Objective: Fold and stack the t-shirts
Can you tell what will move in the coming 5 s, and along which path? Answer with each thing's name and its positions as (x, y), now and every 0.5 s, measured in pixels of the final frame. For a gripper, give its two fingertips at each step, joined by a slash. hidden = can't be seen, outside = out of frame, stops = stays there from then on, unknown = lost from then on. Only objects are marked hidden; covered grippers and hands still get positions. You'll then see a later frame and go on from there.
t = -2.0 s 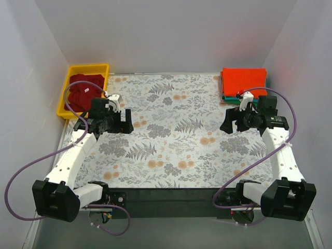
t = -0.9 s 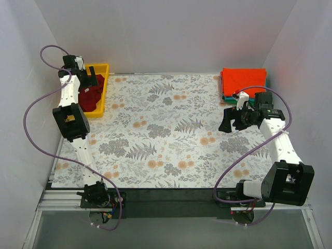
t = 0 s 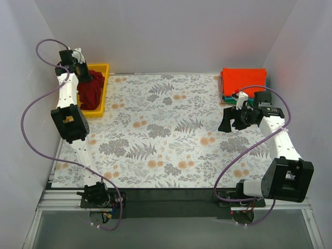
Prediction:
dark red t-shirt: (89, 90) (138, 77) (176, 122) (176, 122) (176, 122) (177, 122) (179, 107) (183, 73) (164, 120) (164, 120) (164, 123)
robot's left gripper: (91, 79)/(92, 78) (131, 72)/(141, 75) (127, 120)/(138, 123) (136, 132)/(144, 134) (137, 127)/(145, 128) (141, 124)/(144, 124) (139, 77)/(140, 77) (126, 67)/(127, 68) (119, 138)/(126, 146) (144, 141)/(147, 151) (131, 127)/(137, 131)
robot's right gripper: (219, 129)/(231, 125) (219, 128)/(231, 125) (218, 129)/(229, 126) (209, 117)/(218, 114) (195, 103)/(203, 101) (190, 104)/(192, 104) (205, 75)/(205, 75) (224, 64)/(224, 64) (197, 163)/(198, 146) (202, 148)/(205, 142) (193, 162)/(194, 160)

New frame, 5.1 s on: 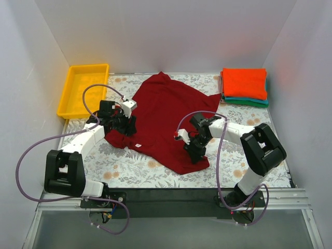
robot's left gripper: (130, 127)/(137, 131) (129, 137)/(130, 137) (118, 152)/(120, 155) (161, 152)/(163, 159) (165, 147)/(167, 154) (154, 144)/(157, 152) (153, 155)/(153, 156) (135, 177)/(133, 182) (117, 132)/(121, 136) (108, 136)/(113, 137) (106, 139)/(110, 139)
robot's right gripper: (193, 163)/(193, 161) (192, 172)/(192, 170) (190, 156)/(190, 151) (198, 142)/(199, 141) (200, 147)/(201, 146) (201, 147)/(201, 146) (201, 146)/(201, 146) (201, 146)/(202, 146) (179, 155)/(179, 153) (168, 175)/(168, 169) (161, 193)/(161, 193)

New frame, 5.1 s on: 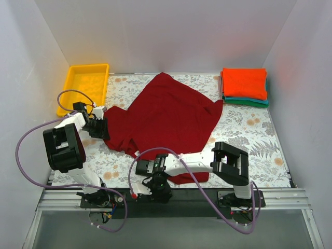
dark red t-shirt: (163, 128) (163, 128) (163, 128) (165, 131) (166, 140) (166, 140) (165, 140) (164, 141) (163, 141) (167, 144) (173, 149)
robot's left gripper: (106, 138)/(110, 138) (106, 137)/(111, 137) (106, 136)/(112, 136) (108, 134)/(110, 134) (110, 131)/(114, 131) (125, 131)/(128, 134) (119, 155)/(121, 157) (107, 145)/(109, 147) (119, 140)/(122, 141) (130, 127)/(134, 128) (134, 121)/(140, 122)
robot's right gripper: (165, 202)/(163, 197) (158, 159)/(159, 150) (157, 168)/(157, 161) (154, 179)/(154, 179) (158, 161)/(158, 155) (179, 139)/(181, 136) (180, 139)/(182, 136) (181, 140)/(183, 136) (194, 134)/(197, 131) (194, 164)/(194, 160) (191, 154)/(192, 149)

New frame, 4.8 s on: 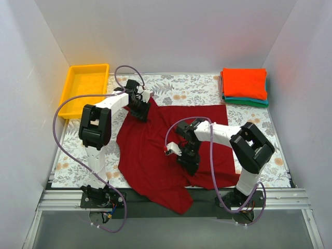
dark red t-shirt: (173, 149) (172, 148) (167, 148) (166, 142) (165, 140) (169, 140) (170, 140) stops
robot's left gripper: (142, 120)/(146, 122) (131, 131)/(136, 133) (119, 153)/(124, 156) (109, 132)/(115, 135) (124, 151)/(129, 155) (145, 170)/(145, 178) (156, 179)/(153, 187) (156, 182)/(153, 190) (154, 188)/(154, 189) (140, 192)/(136, 196) (142, 185)/(140, 189)
robot's right gripper: (191, 175)/(191, 171) (199, 147)/(201, 144) (204, 149)/(207, 146) (199, 131)/(204, 125) (213, 157)/(216, 154) (218, 157)/(221, 155) (218, 157)/(222, 155) (219, 156)/(222, 154) (220, 156)/(223, 154) (221, 155)/(224, 154) (222, 155)/(225, 153)

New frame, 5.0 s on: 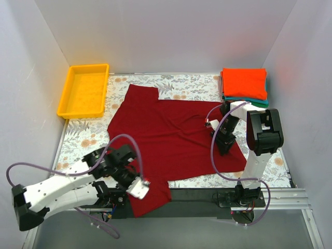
dark red t-shirt: (171, 142) (171, 143) (172, 144) (170, 148) (169, 149) (167, 152) stops
robot's left gripper: (140, 189)/(137, 193) (136, 152)/(137, 154) (125, 161)/(126, 162) (119, 166)/(120, 167) (124, 139)/(126, 140) (117, 151)/(118, 152) (115, 112)/(119, 114) (125, 105)/(129, 106) (127, 101)/(132, 102) (131, 97)/(137, 98) (136, 92)/(142, 94)
robot's right gripper: (222, 155)/(225, 153) (224, 158)/(227, 155) (228, 156)/(231, 153) (226, 175)/(228, 171) (217, 133)/(219, 131) (215, 138)/(217, 136) (221, 107)/(226, 103) (224, 113)/(229, 111) (223, 111)/(229, 110) (224, 110)/(224, 110) (224, 110)/(224, 110)

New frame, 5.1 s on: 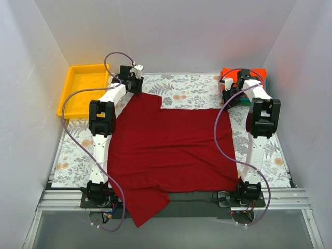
dark red t-shirt: (167, 152) (167, 151) (168, 150) (168, 151) (169, 157) (169, 161) stops
robot's left gripper: (137, 90)/(141, 92) (137, 91)/(138, 91) (133, 84)/(134, 84) (129, 96)/(130, 96) (126, 115)/(127, 115) (126, 140)/(127, 140) (124, 152)/(127, 155) (131, 138)/(136, 141) (139, 136)/(144, 138) (143, 139)/(144, 139) (149, 159)/(150, 161)
robot's right gripper: (224, 110)/(224, 110) (224, 103)/(224, 103) (223, 99)/(223, 99) (226, 97)/(226, 97) (226, 107)/(226, 107) (227, 122)/(227, 122) (228, 132)/(230, 130) (227, 123)/(231, 117) (221, 129)/(224, 125) (224, 131)/(224, 131) (227, 135)/(227, 135)

